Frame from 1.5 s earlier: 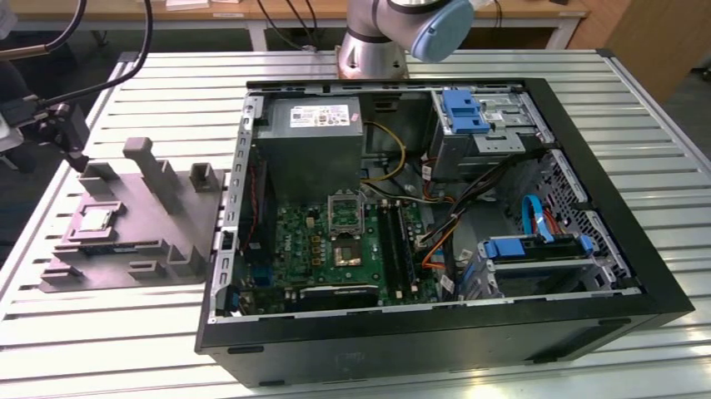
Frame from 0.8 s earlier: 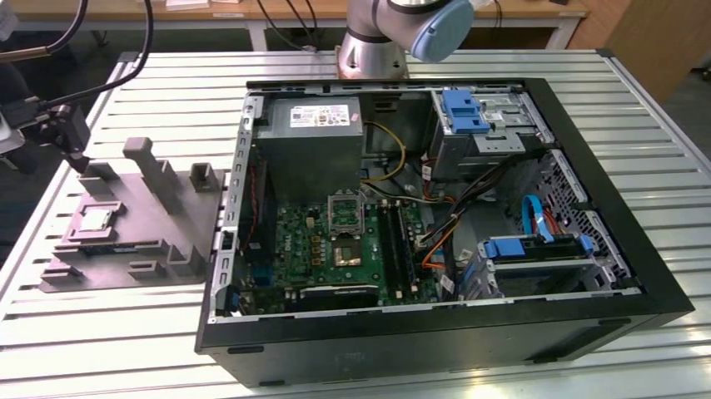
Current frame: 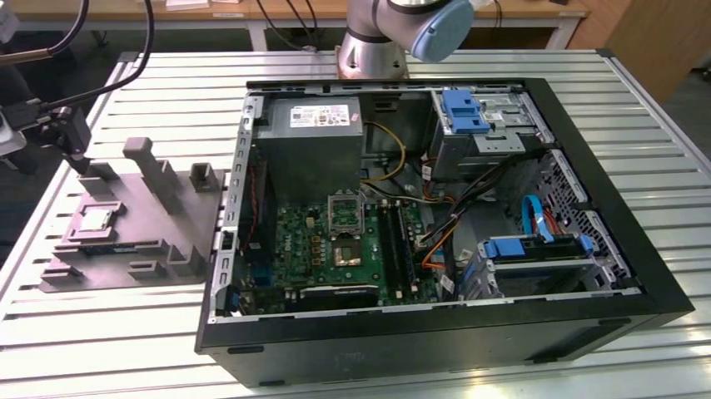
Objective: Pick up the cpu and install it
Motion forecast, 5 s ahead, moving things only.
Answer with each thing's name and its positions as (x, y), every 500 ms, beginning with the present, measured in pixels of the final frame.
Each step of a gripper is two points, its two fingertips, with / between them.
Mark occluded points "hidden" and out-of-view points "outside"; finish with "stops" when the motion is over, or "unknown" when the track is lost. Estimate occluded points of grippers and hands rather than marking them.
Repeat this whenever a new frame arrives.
gripper: (87, 175)/(42, 177) (88, 176)/(43, 178) (89, 177)/(44, 179) (89, 178)/(45, 180) (89, 178)/(45, 180) (91, 179)/(46, 181) (93, 184)/(49, 187) (95, 191)/(52, 194) stops

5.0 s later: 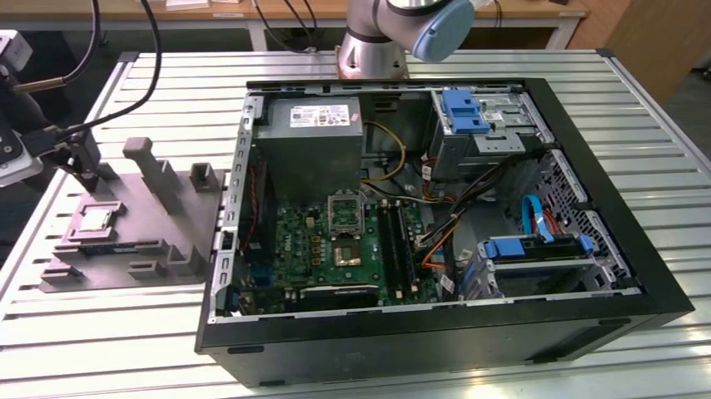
gripper: (97, 192)/(53, 195) (98, 195)/(55, 198) (100, 198)/(57, 201) (102, 202)/(60, 205) (103, 207)/(62, 210) (107, 211)/(66, 213) (110, 214)/(70, 216) (112, 217)/(73, 218) stops

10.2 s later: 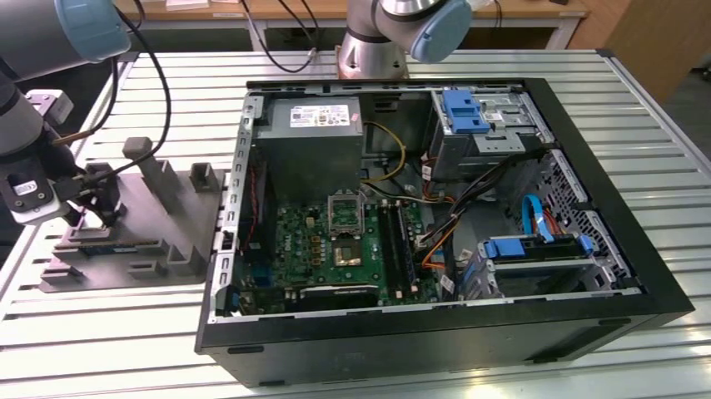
silver square CPU: (96, 219) (96, 219) (95, 219) (94, 219) (94, 219) (93, 219) (91, 217) (89, 215) (87, 212) stops

